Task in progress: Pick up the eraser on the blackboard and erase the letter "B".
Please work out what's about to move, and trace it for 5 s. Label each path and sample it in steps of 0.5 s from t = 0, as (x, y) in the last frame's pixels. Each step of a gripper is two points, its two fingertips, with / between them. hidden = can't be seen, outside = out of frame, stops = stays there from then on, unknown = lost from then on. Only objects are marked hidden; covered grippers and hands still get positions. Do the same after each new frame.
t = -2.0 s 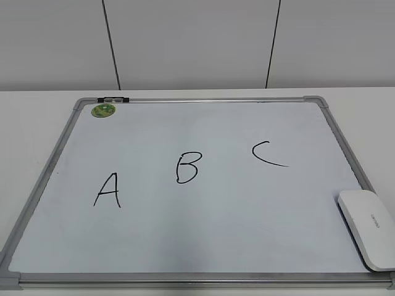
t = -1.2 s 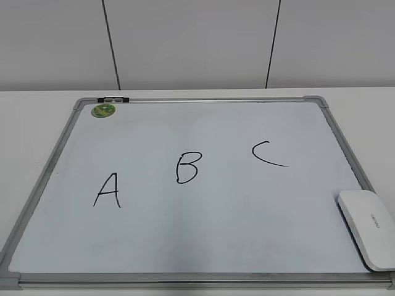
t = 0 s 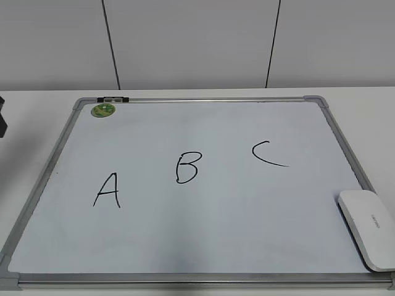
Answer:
left gripper: outside (14, 150)/(39, 150) (26, 163)/(46, 163) (33, 170)/(51, 170) (37, 169)/(52, 169) (46, 169)/(52, 168) stops

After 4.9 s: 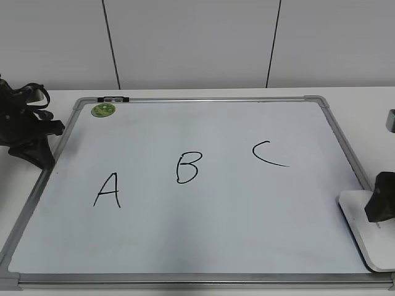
white eraser: (369, 229) (369, 229) (364, 218) (350, 189) (308, 150) (248, 138) (217, 149) (209, 151) (205, 154) (178, 170) (183, 170)
right gripper: (369, 221)/(394, 216) (357, 229)/(394, 221) (344, 223)/(389, 213) (329, 194)/(374, 184) (288, 155)/(330, 143) (231, 143)/(268, 128) (201, 155)/(234, 139) (194, 157)/(226, 141) (190, 160)/(220, 143) (165, 179)/(195, 160) (169, 178)/(199, 159)

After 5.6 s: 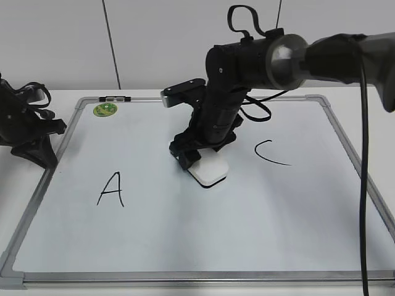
white eraser: (200, 163) (214, 157) (195, 173) (196, 144) (263, 109) (320, 130) (347, 147) (346, 149) (346, 152) (345, 155) (344, 157)
right gripper: (185, 169)/(216, 152) (197, 164)/(229, 147) (180, 181)/(210, 161) (182, 152)/(214, 131) (246, 116)/(282, 100) (300, 133)/(341, 122) (328, 149)/(370, 144) (328, 151)/(369, 146) (327, 154)/(368, 150) (326, 158)/(368, 155) (329, 145)/(371, 143)

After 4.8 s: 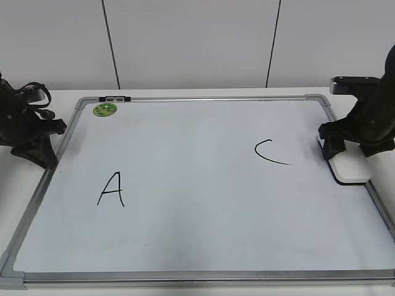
left gripper: (48, 168)/(55, 166) (39, 159)/(54, 156) (33, 153)/(54, 150) outside outside outside outside outside outside outside outside
right gripper: (326, 160)/(367, 157) (333, 130)/(375, 129) (347, 105)/(383, 104) (369, 86)/(392, 85) outside outside outside outside outside outside outside

